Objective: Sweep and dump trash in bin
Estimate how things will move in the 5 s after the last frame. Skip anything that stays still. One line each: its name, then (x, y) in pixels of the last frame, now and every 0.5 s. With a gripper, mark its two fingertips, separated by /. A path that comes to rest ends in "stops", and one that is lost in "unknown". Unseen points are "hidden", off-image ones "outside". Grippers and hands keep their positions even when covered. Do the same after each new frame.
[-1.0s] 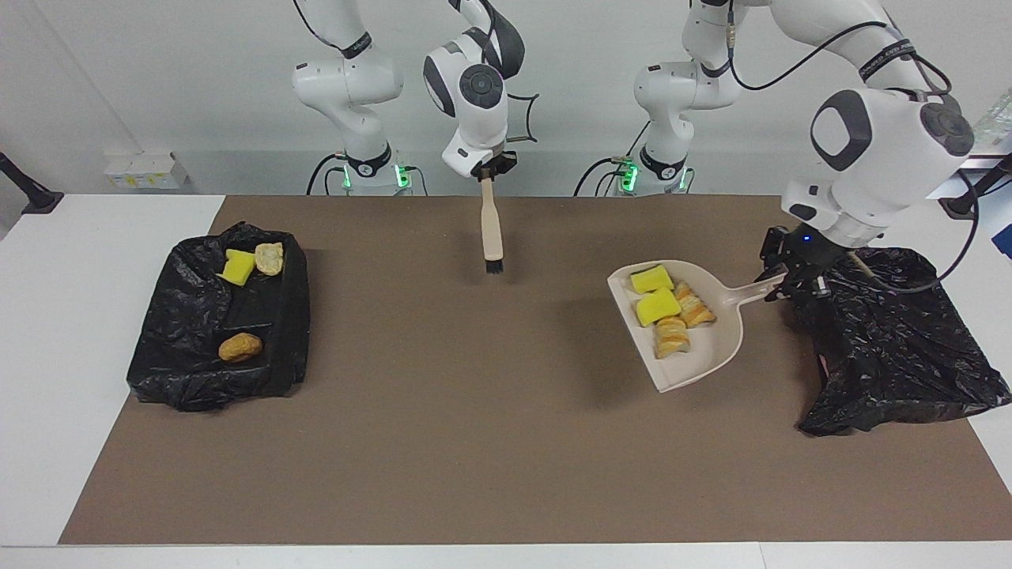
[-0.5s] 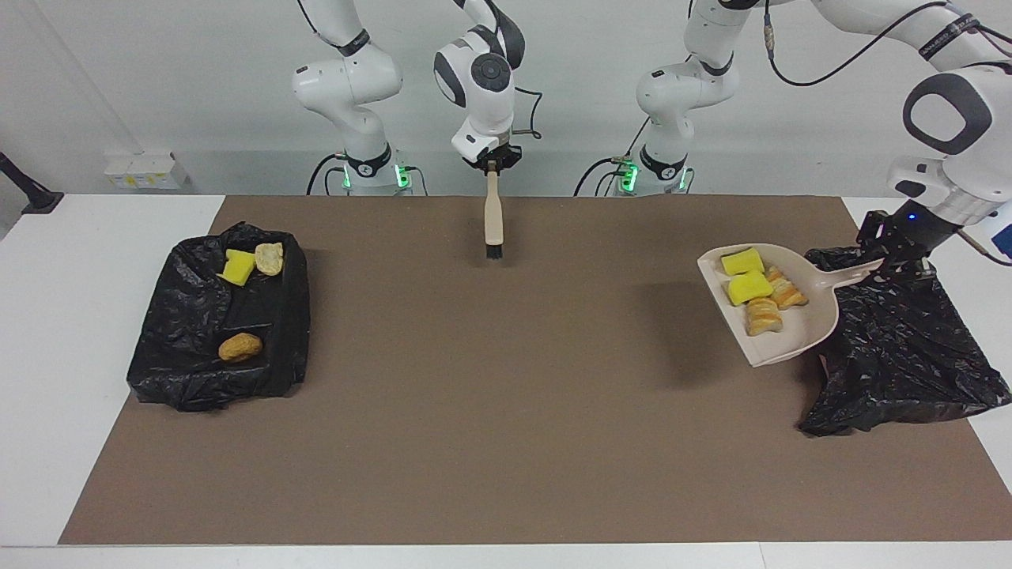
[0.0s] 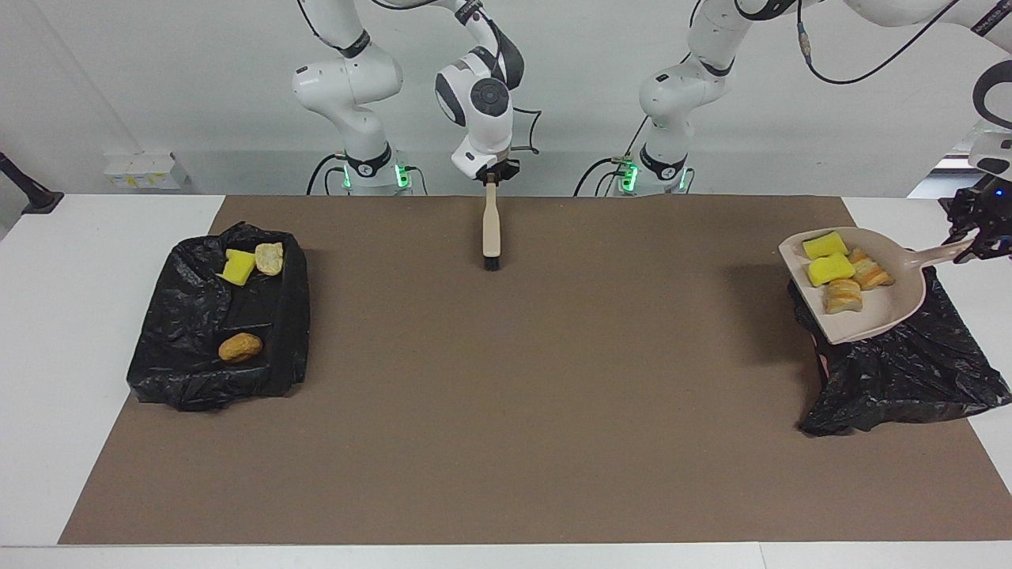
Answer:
beige dustpan: (860, 281) (917, 289) (946, 302) (972, 278) (947, 277) (904, 287) (847, 301) (769, 321) (683, 337) (582, 348) (520, 363)
yellow sponge piece: (824, 247) (871, 256) (851, 277) (841, 275) (841, 275) hidden hidden (841, 275) stops
yellow sponge piece: (832, 269) (878, 280) (862, 300) (852, 297) (852, 297) hidden hidden (852, 297) stops
small croissant: (868, 272) (920, 278) (901, 291) (882, 296) hidden hidden hidden (882, 296) stops
small croissant: (844, 296) (892, 305) (884, 324) (870, 324) (870, 324) hidden hidden (870, 324) stops
robot's left gripper: (950, 246)/(961, 259) outside outside outside outside (969, 196)/(990, 204) (883, 216)/(904, 222) (781, 235)/(800, 238) (679, 250)/(697, 252) (578, 264)/(594, 267) (506, 291)/(520, 291)
robot's right gripper: (486, 184)/(496, 184) (482, 186)/(511, 186) (440, 236)/(481, 239) (397, 256)/(444, 261) (374, 251)/(424, 257) (303, 213)/(358, 224) (261, 176)/(317, 190) (266, 174)/(322, 185) (267, 171)/(323, 182) (259, 173)/(316, 181) (252, 173)/(309, 182)

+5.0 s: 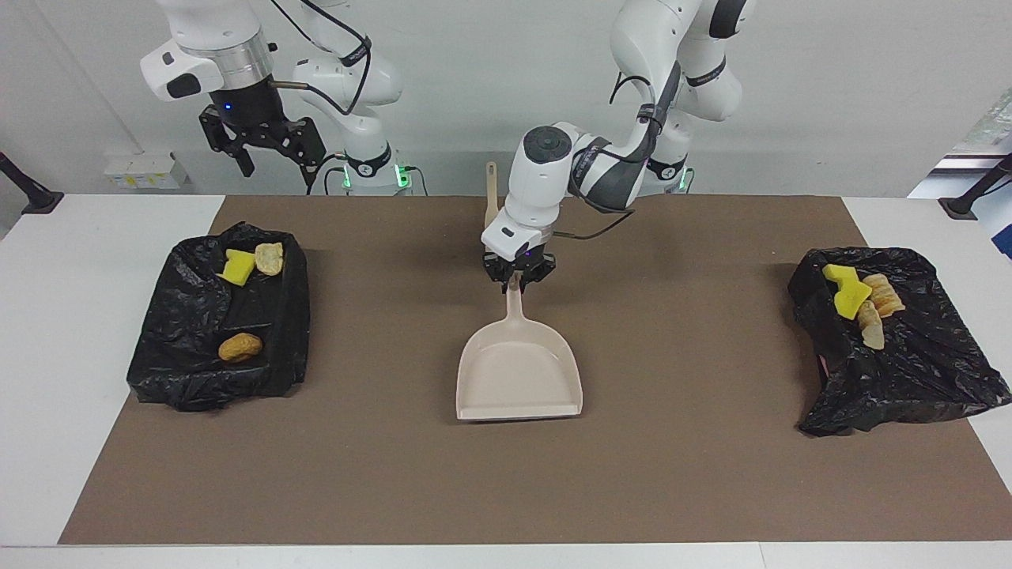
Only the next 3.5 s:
robot's left gripper: (505, 291)/(520, 291) (492, 301)/(521, 300) (548, 308)/(593, 304) (653, 320)/(700, 316) (746, 299)/(797, 301) (774, 273)/(826, 275) (780, 228)/(835, 231) (779, 216)/(834, 219)

